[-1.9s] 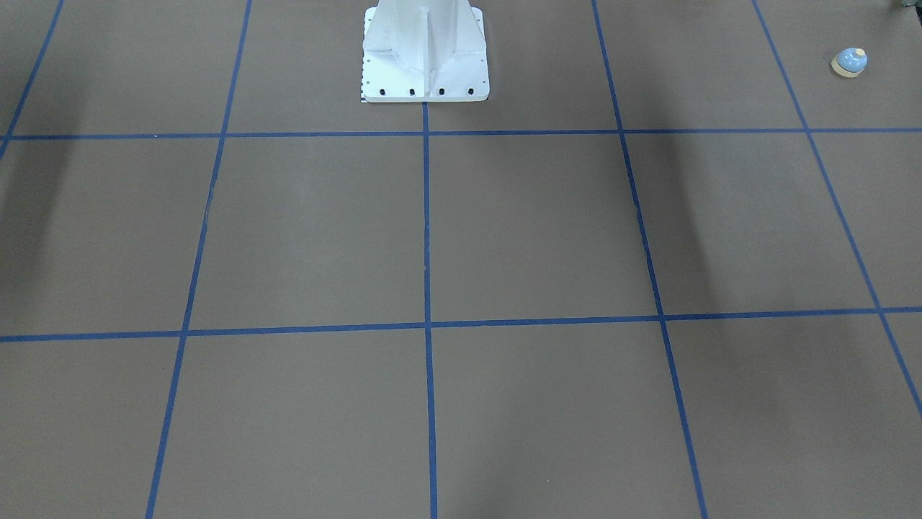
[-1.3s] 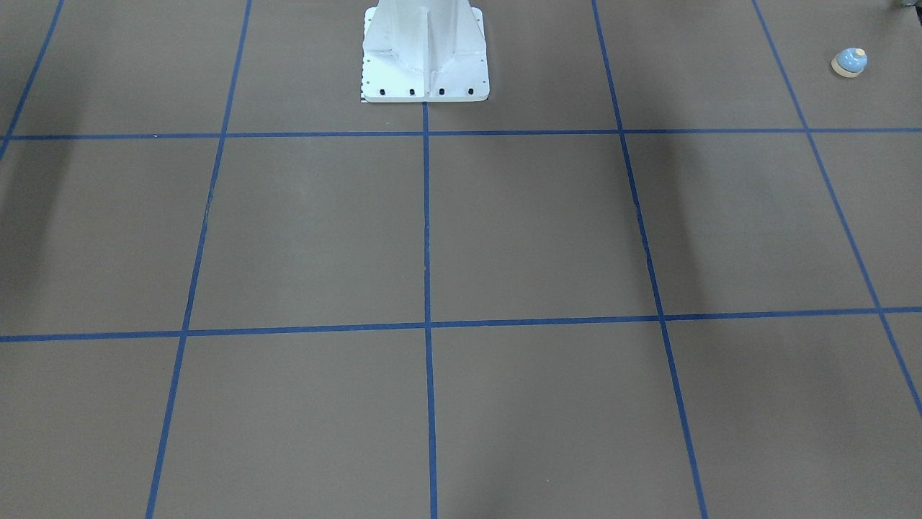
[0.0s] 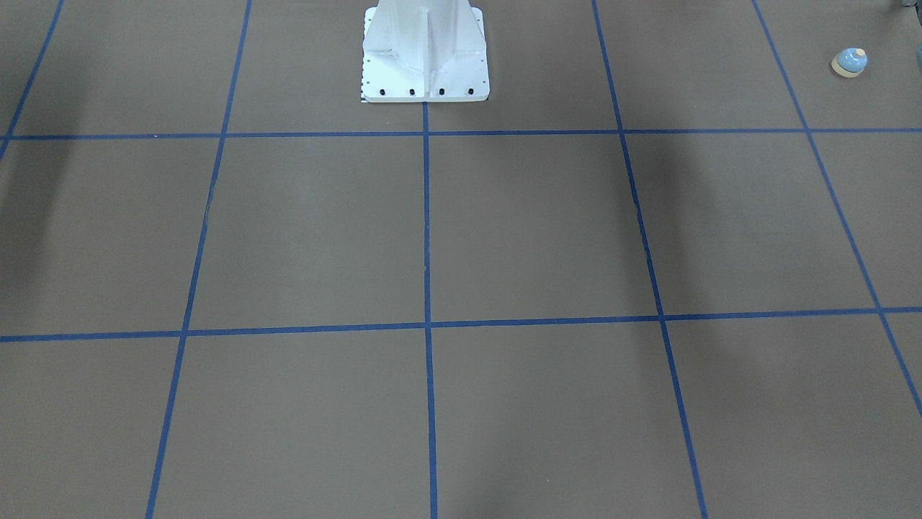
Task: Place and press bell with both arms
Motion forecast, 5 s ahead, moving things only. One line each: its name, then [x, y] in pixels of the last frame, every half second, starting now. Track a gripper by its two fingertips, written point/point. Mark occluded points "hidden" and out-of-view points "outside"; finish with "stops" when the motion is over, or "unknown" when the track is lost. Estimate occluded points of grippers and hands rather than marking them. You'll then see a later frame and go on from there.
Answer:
robot's left gripper: outside outside/[867, 239] [913, 210]/[859, 208] [909, 151]/[861, 148] [907, 100]/[863, 99] [903, 84]/[861, 81] [896, 79]/[855, 74] [891, 75]/[851, 69] [884, 71]/[845, 64] stops

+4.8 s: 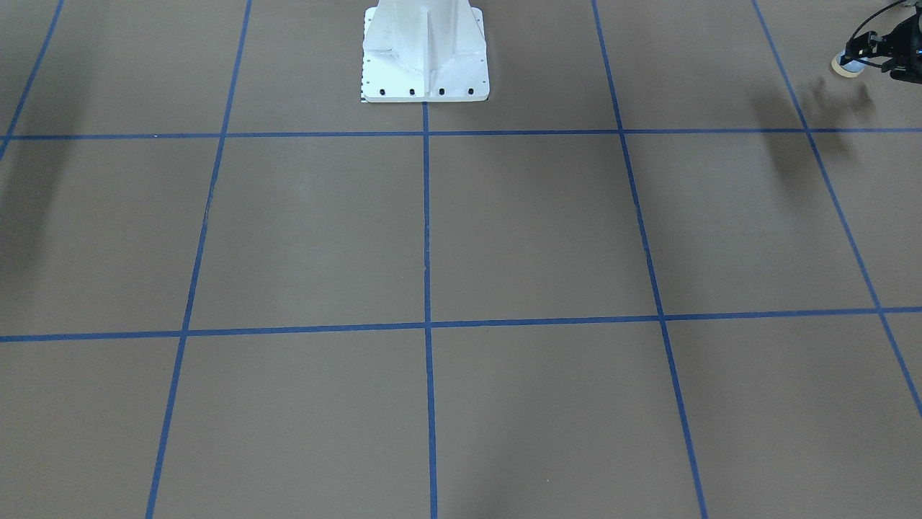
robot's left gripper: [881, 70]/[843, 63] [878, 71]/[841, 64] [873, 74]/[835, 68] [870, 73]/[832, 68] [872, 70]/[834, 65] [872, 69]/[835, 64] [871, 69]/[835, 64] [869, 69]/[835, 64] [865, 69]/[837, 64] stops

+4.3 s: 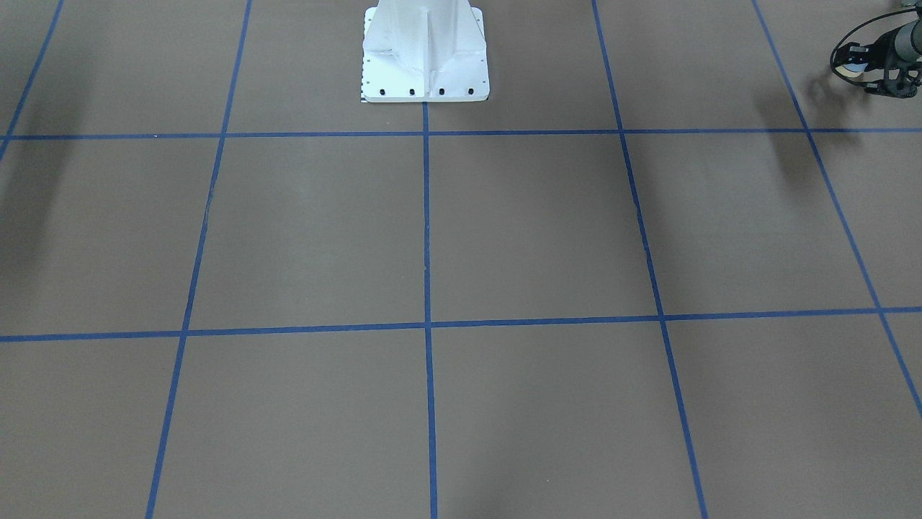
small blue bell: [850, 62] [848, 68] [847, 75] [846, 93] [849, 136] [852, 180] [827, 231] [786, 288] hidden hidden hidden
robot's left gripper: [865, 67]/[838, 62] [864, 66]/[837, 60] [856, 74]/[830, 68] [859, 95]/[831, 90] [868, 140]/[838, 135] [865, 195]/[834, 188] [850, 256]/[815, 248] [815, 303]/[774, 295] [686, 291]/[646, 284] [530, 262]/[492, 261] [468, 236]/[432, 236]

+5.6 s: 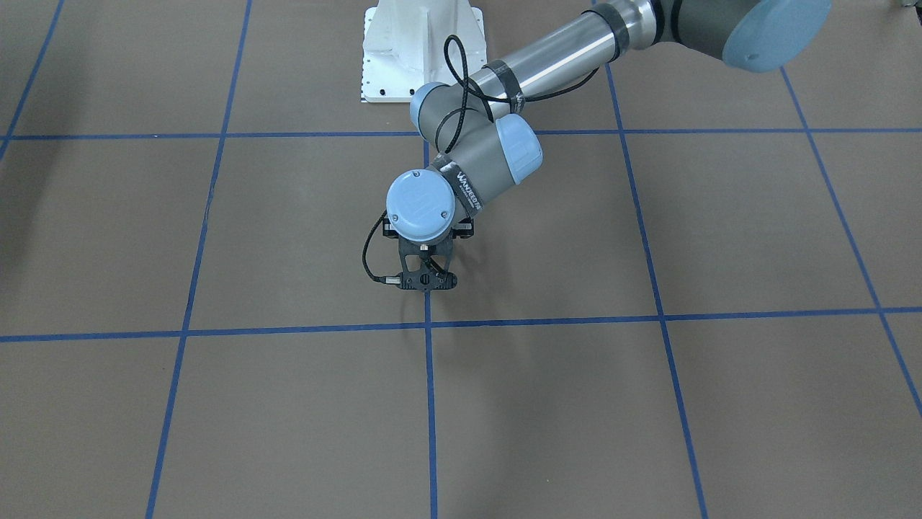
robot's left gripper: [446, 234]/[411, 233] [445, 235]/[411, 234] [444, 237]/[409, 236] [446, 237]/[401, 235] [443, 237]/[392, 234] [500, 254]/[444, 247] [652, 257]/[597, 242] [799, 237]/[744, 218] outside/[877, 192] outside outside
robot's right gripper: outside outside outside outside outside outside outside [18, 193]/outside [208, 197]/[151, 222] [337, 181]/[278, 196] [412, 183]/[357, 189]

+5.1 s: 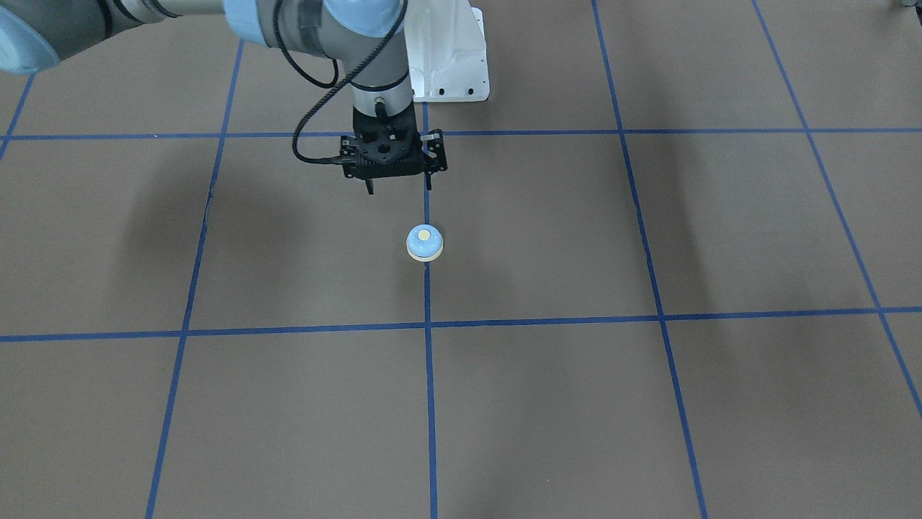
robot's right gripper: [427, 187]/[374, 191] [440, 220]/[408, 222] [422, 228]/[422, 228] [418, 232]/[418, 232] [416, 233]/[416, 233] [419, 235]/[419, 235] [424, 231]/[424, 231] [419, 236]/[419, 236] [386, 254]/[350, 259] [248, 274]/[187, 290] [24, 261]/outside

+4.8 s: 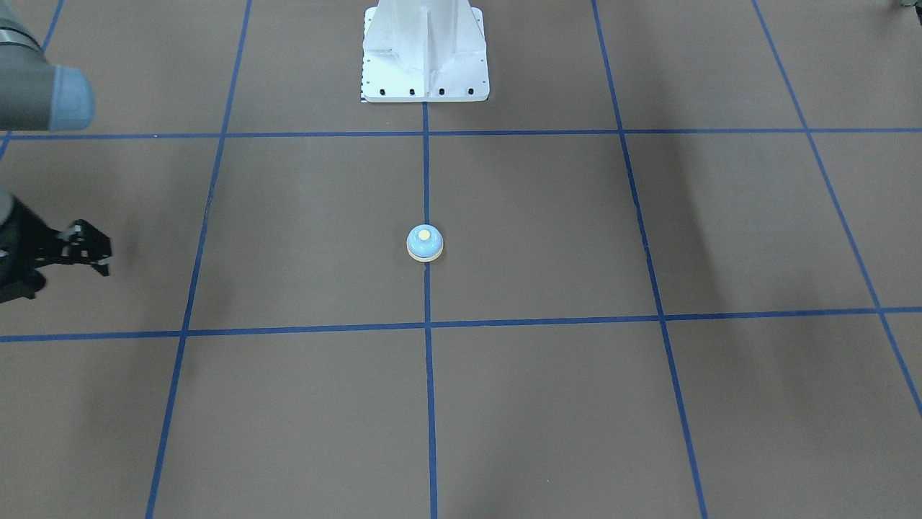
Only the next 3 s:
robot's right gripper: [100, 271]/[31, 293] outside outside stops

